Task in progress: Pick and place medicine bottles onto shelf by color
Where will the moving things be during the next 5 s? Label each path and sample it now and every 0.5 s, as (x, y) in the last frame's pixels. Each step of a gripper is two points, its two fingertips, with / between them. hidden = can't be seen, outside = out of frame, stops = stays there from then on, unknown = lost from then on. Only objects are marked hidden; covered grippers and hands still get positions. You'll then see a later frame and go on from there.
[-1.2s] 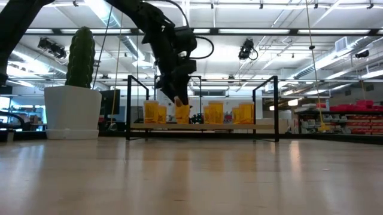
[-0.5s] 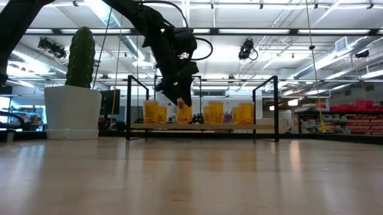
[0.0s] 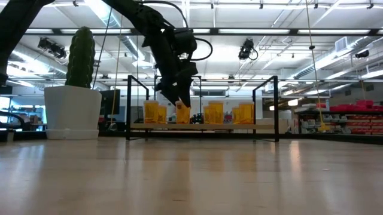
robot's left gripper: (181, 108)/(189, 106) (177, 103)/(187, 100) (184, 55)/(196, 43) outside outside (132, 27)/(132, 27) (116, 30)/(116, 30) (117, 43)/(117, 42) (117, 51)/(116, 51) stops
robot's right gripper: outside outside outside outside (268, 3)/(268, 3) (264, 34)/(264, 35) (270, 51)/(270, 51) (273, 51)/(273, 51) (273, 55)/(273, 55) (272, 62)/(272, 63) (274, 69)/(274, 70)

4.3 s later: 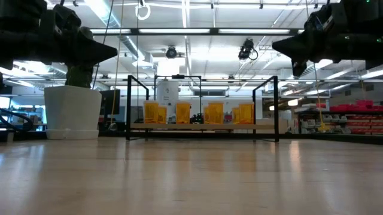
robot's right gripper: (271, 46)/(271, 46) (274, 69)/(274, 70) stops

